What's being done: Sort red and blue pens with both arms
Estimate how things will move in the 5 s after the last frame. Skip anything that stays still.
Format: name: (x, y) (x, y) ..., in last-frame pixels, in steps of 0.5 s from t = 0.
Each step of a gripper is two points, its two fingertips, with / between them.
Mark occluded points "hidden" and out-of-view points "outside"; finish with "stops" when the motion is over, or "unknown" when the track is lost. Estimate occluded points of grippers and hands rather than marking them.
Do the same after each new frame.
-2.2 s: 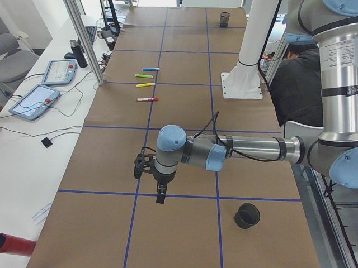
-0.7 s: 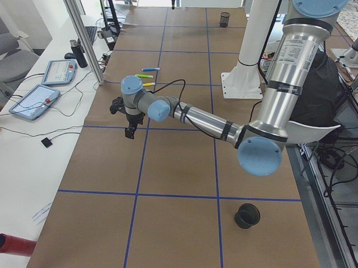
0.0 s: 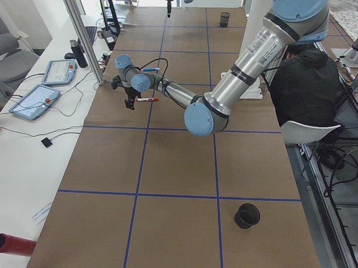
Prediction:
red and white marker: (148, 99) (148, 99) (148, 99) (148, 99) (148, 99) (148, 99) (146, 96) (142, 92) (143, 92) (147, 96) (151, 99)
robot's left gripper: (133, 109)/(140, 99) (140, 102)/(144, 92) (146, 102)/(150, 92) (151, 102)/(153, 94) (153, 103)/(154, 96) (153, 103)/(155, 98) (153, 99)/(154, 97) (149, 94)/(149, 93) (149, 96)/(149, 94) (157, 96)/(157, 94) (159, 98)/(160, 96)
robot's right gripper: (169, 19)/(169, 15) (160, 28)/(160, 24) (156, 33)/(156, 28) (154, 33)/(154, 28) (154, 33)/(154, 28) (154, 33)/(154, 28) (154, 33)/(154, 28) (153, 33)/(153, 29) (146, 46)/(147, 41) (146, 59)/(147, 52) (148, 68)/(149, 62)

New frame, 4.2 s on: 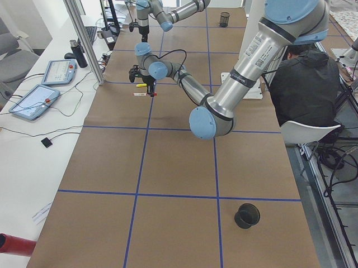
red and white marker: (145, 94) (149, 98) (153, 101) (155, 103) (154, 106) (154, 108) (160, 123) (173, 149) (185, 176) hidden hidden
blue marker: hidden hidden hidden hidden hidden hidden hidden hidden (148, 49) (150, 45) (150, 38)
robot's left gripper: (153, 97)/(153, 95) (159, 96)/(159, 94) (160, 101)/(160, 99) (164, 109)/(164, 107) (163, 112)/(163, 110) (162, 112)/(162, 110) (163, 120)/(163, 118) (170, 148)/(171, 146) (194, 176)/(193, 173) (226, 192)/(224, 188) (247, 194)/(243, 192)
robot's right gripper: (146, 52)/(147, 47) (147, 64)/(148, 58) (150, 70)/(150, 65) (152, 72)/(152, 67) (153, 73)/(153, 69) (154, 72)/(154, 70) (153, 65)/(153, 64) (152, 60)/(152, 59) (151, 53)/(152, 52) (153, 46)/(153, 45) (155, 44)/(155, 43)

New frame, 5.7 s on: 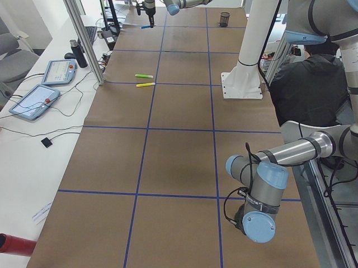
blue marker: (148, 26) (150, 18) (152, 9) (155, 3) (157, 0) hidden (182, 1) (192, 2) (205, 3) (213, 1) (219, 0)
robot's left gripper: (257, 192)/(253, 190) (259, 194)/(255, 192) (259, 193)/(255, 191) (258, 192)/(254, 191) (257, 192)/(253, 191) (262, 196)/(243, 188) (240, 197)/(221, 185) (205, 183)/(188, 166) (184, 170)/(171, 150) (175, 167)/(164, 145) (172, 166)/(162, 144)
robot's right gripper: (153, 29)/(152, 28) (154, 16)/(154, 15) (155, 10)/(154, 9) (161, 2)/(160, 1) outside outside outside (196, 4)/(195, 3) (208, 4)/(209, 3) (217, 0)/outside outside

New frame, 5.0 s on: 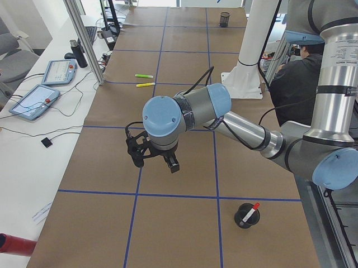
blue marker: (219, 0) (221, 2) (223, 3) (225, 6) (224, 11) (224, 16) (224, 20) stops
robot's left gripper: (171, 166)/(162, 143) (167, 164)/(160, 142) (161, 160)/(155, 139) (160, 160)/(153, 140) (160, 161)/(153, 140) (160, 161)/(153, 140) (159, 161)/(152, 141) (158, 166)/(151, 146) (151, 167)/(147, 149) (150, 181)/(148, 163) (156, 190)/(157, 171)
robot's right gripper: outside (227, 2)/(228, 1) (227, 4)/(228, 4) (228, 5)/(228, 5) (229, 7)/(230, 6) (228, 7)/(232, 6) (219, 6)/(224, 4) (199, 3)/outside (178, 1)/outside (167, 3)/outside (166, 3)/outside

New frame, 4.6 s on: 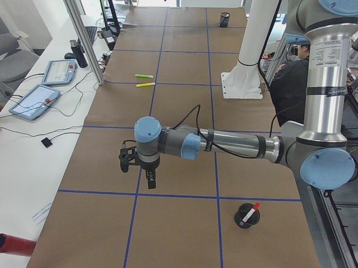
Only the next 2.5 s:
robot's left gripper: (151, 186)/(150, 167) (158, 191)/(159, 171) (160, 191)/(160, 171) (164, 191)/(163, 171) (164, 192)/(164, 172) (165, 195)/(165, 175)
robot's right gripper: (166, 3)/outside (166, 3)/outside (169, 5)/(172, 1) (175, 7)/(178, 4) stops

